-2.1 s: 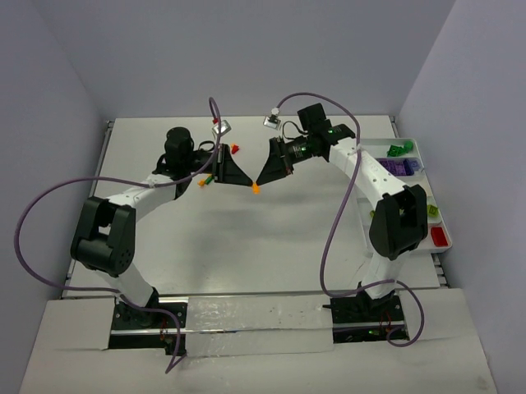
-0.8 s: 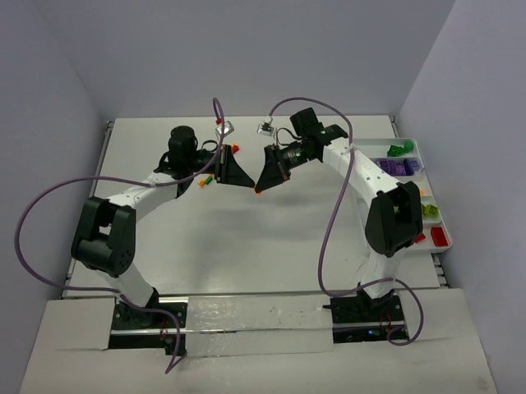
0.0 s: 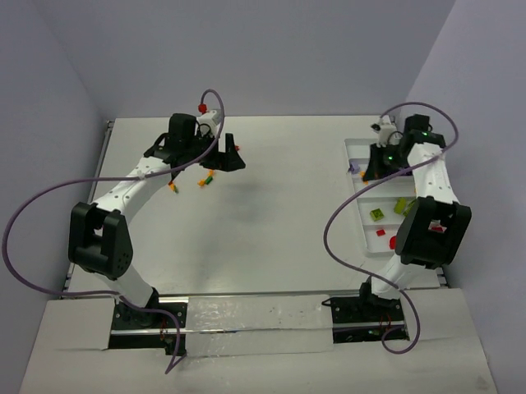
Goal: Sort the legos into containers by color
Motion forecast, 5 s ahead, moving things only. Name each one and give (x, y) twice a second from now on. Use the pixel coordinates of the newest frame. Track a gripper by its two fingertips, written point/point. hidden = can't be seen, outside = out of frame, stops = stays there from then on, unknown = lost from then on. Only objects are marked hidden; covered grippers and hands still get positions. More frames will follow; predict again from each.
orange lego piece: (364, 176) (402, 183) (408, 184) (405, 187) hidden hidden hidden hidden hidden hidden (408, 190)
red lego piece: (168, 181) (168, 181) (168, 181) (168, 181) (168, 181) (168, 181) (168, 181) (174, 179) (203, 171) (232, 164) (243, 151)
orange lego brick: (172, 186) (172, 186) (172, 186) (172, 186) (172, 186) (172, 186) (172, 186) (177, 185) (205, 179) (233, 172) (245, 160)
small green lego: (175, 190) (175, 190) (175, 190) (175, 190) (175, 190) (175, 190) (175, 190) (180, 189) (204, 184) (229, 179) (240, 166)
robot's left gripper: (225, 161)/(244, 165) (212, 149)/(234, 155) (209, 155)/(231, 160) (179, 161)/(200, 160) (154, 176)/(169, 171) (157, 178)/(171, 172) (163, 182)/(173, 177) (169, 182)/(173, 181) (195, 168)/(197, 166) (242, 167)/(243, 167) (243, 153)/(244, 152)
robot's right gripper: (364, 179)/(364, 179) (403, 184)/(403, 184) (407, 185)/(407, 185) (398, 188)/(411, 187) (364, 157)/(387, 151) (360, 155)/(383, 150) (359, 157)/(382, 152) (355, 157)/(377, 152) (315, 155)/(329, 152) (263, 166)/(266, 165) (251, 167)/(255, 168)

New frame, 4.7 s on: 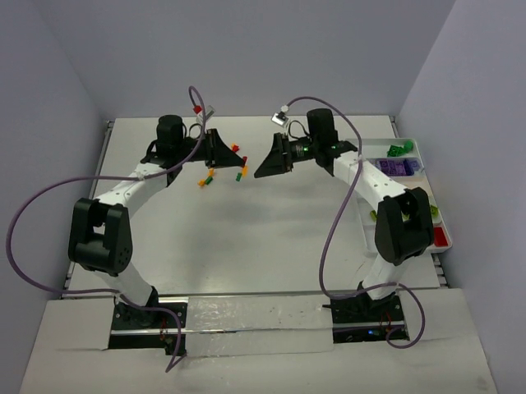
red lego piece: (244, 161) (243, 145) (243, 141) (240, 152) (246, 154) (246, 154) (246, 154) (244, 153) (237, 150) stops
orange lego brick: (244, 170) (245, 153) (247, 146) (243, 155) (248, 156) (248, 156) (248, 157) (246, 157) (238, 155) stops
small green lego: (238, 176) (241, 160) (247, 152) (242, 160) hidden hidden hidden hidden hidden hidden hidden
robot's left gripper: (244, 162)/(244, 161) (242, 148)/(243, 147) (241, 140)/(244, 137) (238, 150)/(241, 147) (244, 152)/(247, 150) (246, 153)/(248, 150) (246, 153)/(249, 151) (242, 152)/(245, 150) (236, 145)/(239, 144) stops
robot's right gripper: (255, 174)/(258, 174) (249, 161)/(253, 163) (248, 157)/(256, 158) (249, 160)/(259, 162) (246, 162)/(254, 164) (245, 164)/(250, 165) (246, 164)/(248, 165) (252, 167)/(254, 167) (365, 156)/(367, 156) (380, 152)/(382, 152) (378, 153)/(386, 154)

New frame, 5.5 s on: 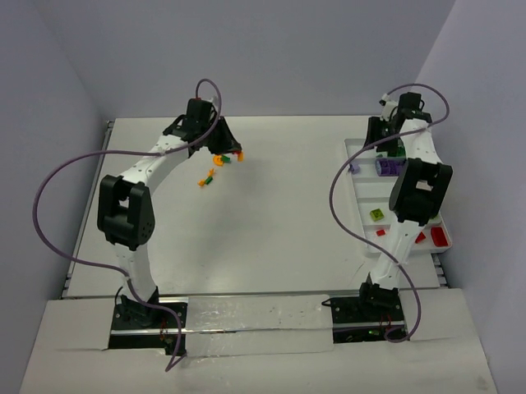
red lego piece: (238, 152) (252, 153) (255, 147) (257, 150) (254, 159) (251, 161) (248, 158) (253, 157) (257, 157) stops
orange lego brick: (240, 156) (252, 162) (257, 166) (272, 202) (273, 204) (274, 204) (275, 204) (333, 195) (388, 188) (394, 191) (394, 191)
robot's left gripper: (237, 149)/(240, 148) (253, 155)/(254, 154) (255, 148)/(256, 147) (256, 150)/(257, 149) (253, 162)/(254, 161) (249, 161)/(250, 160) (247, 159)/(248, 158) (245, 159)/(247, 159) (256, 158)/(258, 159) stops
robot's right gripper: (362, 149)/(375, 150) (270, 158)/(279, 156) (255, 158)/(258, 161) (255, 158)/(256, 159) (269, 175)/(274, 175) (271, 204)/(282, 199) (274, 206)/(278, 203) (315, 201)/(317, 201) (385, 189)/(387, 188) (382, 192)/(397, 190) (368, 170)/(385, 166)

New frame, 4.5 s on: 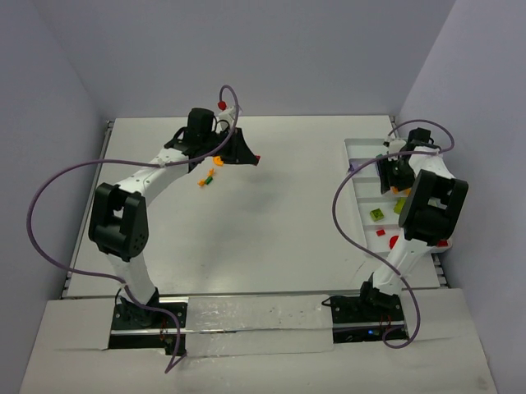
red lego piece: (257, 159) (256, 160) (260, 167) (260, 173) hidden hidden hidden hidden (382, 209) (382, 220) (383, 232)
robot's left gripper: (256, 161)/(258, 161) (255, 160)/(256, 160) (259, 169)/(260, 168) (260, 175)/(261, 173) (261, 174)/(261, 172) (261, 173)/(261, 171) (255, 176)/(257, 161) (221, 150)/(239, 146) (212, 155)/(232, 157) (210, 162)/(230, 165) (206, 157)/(228, 160)
robot's right gripper: (382, 192)/(397, 190) (368, 170)/(385, 166) (309, 162)/(322, 156) (259, 166)/(269, 151) (254, 178)/(264, 162) (256, 175)/(260, 168) (261, 177)/(265, 170) (339, 177)/(347, 173) (377, 212)/(385, 209) (379, 234)/(388, 232) (382, 236)/(392, 234)

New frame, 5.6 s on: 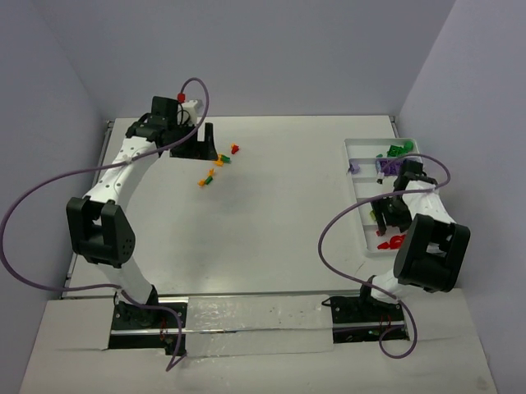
small orange lego: (201, 183) (201, 183) hidden hidden hidden (248, 199) (259, 213) (262, 213) stops
green lego brick: (209, 180) (209, 180) (209, 180) (209, 180) (220, 183) (255, 197) (266, 211) (268, 211) stops
orange lego wedge: (211, 172) (211, 172) (211, 172) (211, 172) (224, 175) (261, 189) (274, 203) (275, 203) (276, 205) (279, 203) (298, 197)
robot's left gripper: (194, 156)/(217, 157) (183, 163)/(198, 167) (192, 176)/(202, 180) (199, 185)/(205, 187) (208, 186)/(208, 186) (249, 205)/(249, 205) (259, 214)/(259, 214) (261, 214)/(261, 214) stops
robot's right gripper: (381, 234)/(400, 231) (351, 201)/(371, 196) (337, 195)/(356, 190) (331, 195)/(349, 190) (320, 190)/(336, 186) (299, 195)/(307, 193) (284, 204)/(288, 200) (277, 205)/(281, 201) (275, 205)/(276, 204) (275, 204)/(275, 204) (294, 194)/(295, 193)

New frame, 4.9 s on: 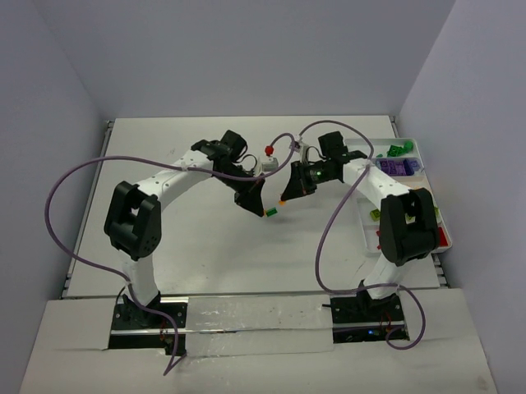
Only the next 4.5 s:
small orange lego: (264, 214) (261, 204) (263, 193) (265, 197) (266, 200) (271, 205) (271, 201) stops
green lego brick: (271, 212) (268, 201) (269, 190) (271, 194) (273, 198) (278, 201) (276, 197) (277, 197) hidden hidden
orange lego wedge: (282, 201) (365, 182) (378, 178) hidden hidden hidden hidden hidden hidden hidden
robot's left gripper: (264, 215)/(264, 215) (260, 205)/(260, 205) (262, 195)/(262, 195) (261, 193)/(261, 193) (261, 198)/(261, 198) (272, 206)/(272, 207) (270, 201)/(270, 201) stops
robot's right gripper: (282, 198)/(283, 198) (364, 184)/(366, 184) (378, 177)/(379, 177) (377, 186)/(390, 186) (321, 167)/(330, 167) (283, 184)/(285, 184) (280, 189)/(282, 189) (280, 190)/(280, 189) (274, 199)/(275, 198) (274, 196)/(274, 195)

